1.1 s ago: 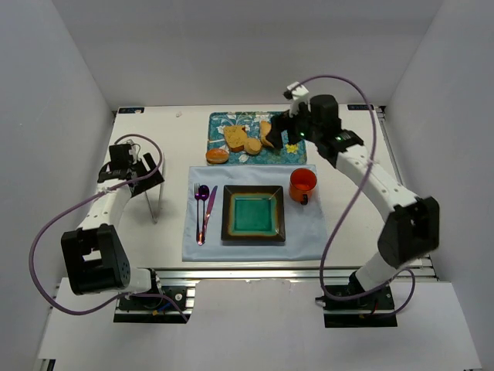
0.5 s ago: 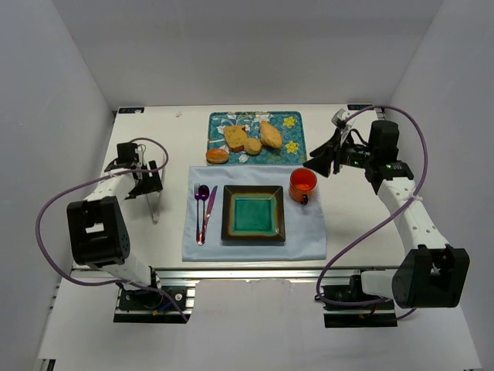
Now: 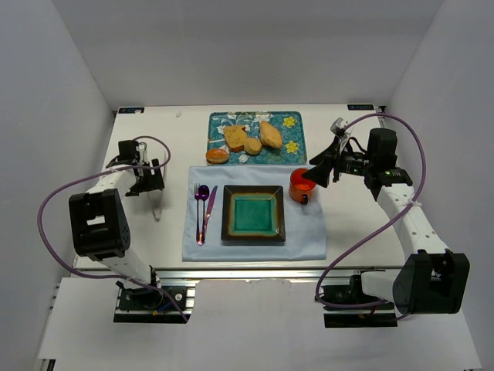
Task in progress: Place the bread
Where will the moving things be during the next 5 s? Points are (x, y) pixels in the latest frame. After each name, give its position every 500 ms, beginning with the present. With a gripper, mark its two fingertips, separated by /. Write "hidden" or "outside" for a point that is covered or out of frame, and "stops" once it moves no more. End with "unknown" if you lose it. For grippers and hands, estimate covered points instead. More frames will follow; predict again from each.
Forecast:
metal tongs: (155, 185) (156, 185) (158, 185) (162, 172) (166, 150) (197, 138) (213, 134) (214, 139) (215, 144) (215, 139) (212, 146)
robot's left gripper: (139, 193)/(160, 188) (145, 194)/(165, 189) (150, 196)/(168, 192) (154, 194)/(162, 192) (163, 168)/(169, 165) (202, 150)/(209, 145) (205, 138)/(213, 134) (210, 149)/(217, 145) (214, 151)/(218, 149) (214, 147)/(217, 145) (210, 135)/(214, 134)
robot's right gripper: (301, 174)/(308, 162) (301, 175)/(308, 163) (302, 174)/(309, 163) (304, 173)/(311, 162) (307, 172)/(314, 162) (309, 174)/(316, 163) stops

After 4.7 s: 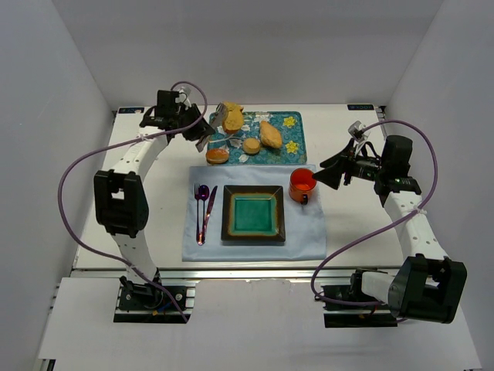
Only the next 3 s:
metal tongs: (212, 127) (212, 165) (217, 201) (217, 205) (176, 175) (158, 177) (149, 183)
slice of bread: (232, 117) (241, 156) (250, 198) (255, 215) stops
robot's left gripper: (211, 134)/(215, 132) (210, 164)/(213, 163) (216, 216)/(219, 214) (212, 216)/(220, 213) (175, 176)/(179, 174) (145, 185)/(155, 182) (135, 195)/(155, 187)

